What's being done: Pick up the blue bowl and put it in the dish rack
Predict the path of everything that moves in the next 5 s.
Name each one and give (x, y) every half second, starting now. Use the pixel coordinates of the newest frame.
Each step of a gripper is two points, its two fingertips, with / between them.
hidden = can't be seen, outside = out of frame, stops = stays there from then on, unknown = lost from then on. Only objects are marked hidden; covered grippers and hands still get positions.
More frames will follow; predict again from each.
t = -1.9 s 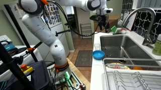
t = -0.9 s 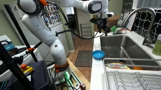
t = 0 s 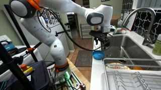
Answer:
blue bowl: (98, 55) (98, 55) (98, 55) (98, 55) (97, 54) (92, 48) (90, 44) (91, 45) (97, 45) (103, 46) (109, 51)
gripper: (104, 49)/(97, 45) (105, 54)/(97, 50) (105, 57)/(98, 53) (102, 58)/(100, 57) (102, 57)/(102, 57) (97, 51)/(96, 51) (95, 46)/(95, 46) (97, 47)/(97, 46) (103, 44)/(103, 45) (108, 43)/(107, 43) (108, 43)/(108, 43)

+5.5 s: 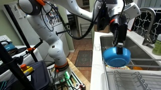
blue bowl: (117, 57) (132, 65) (136, 71) (136, 76) (134, 79) (133, 79) (133, 79) (136, 83) (137, 85) (138, 87) (138, 87)
gripper: (120, 53)/(119, 54) (135, 63)/(135, 63) (142, 67)/(142, 67) (140, 72)/(140, 73) (138, 76)/(137, 76) (137, 76)/(137, 76) (138, 74)/(137, 76) (141, 70)/(136, 77) (140, 71)/(131, 79) (140, 86)/(129, 85) outside

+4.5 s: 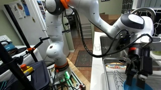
blue bowl: (138, 87) (138, 87) (138, 87) (137, 85) (136, 84) (138, 86) (136, 72) (129, 65) (128, 68) (127, 70) (128, 71)
gripper: (140, 87)/(129, 86) outside outside outside outside (147, 85)/(146, 85) (145, 68)/(144, 68) (137, 59)/(136, 59) (135, 62)/(134, 62) (134, 64)/(133, 64) (135, 65)/(134, 65)

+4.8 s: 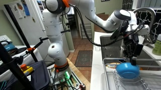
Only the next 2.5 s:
blue bowl: (128, 70) (129, 72) (134, 79) (133, 79) stops
gripper: (134, 65)/(134, 65) (135, 66)/(133, 66) (139, 65)/(133, 66) (142, 62)/(130, 64) (133, 60)/(124, 59) (133, 52)/(126, 50)

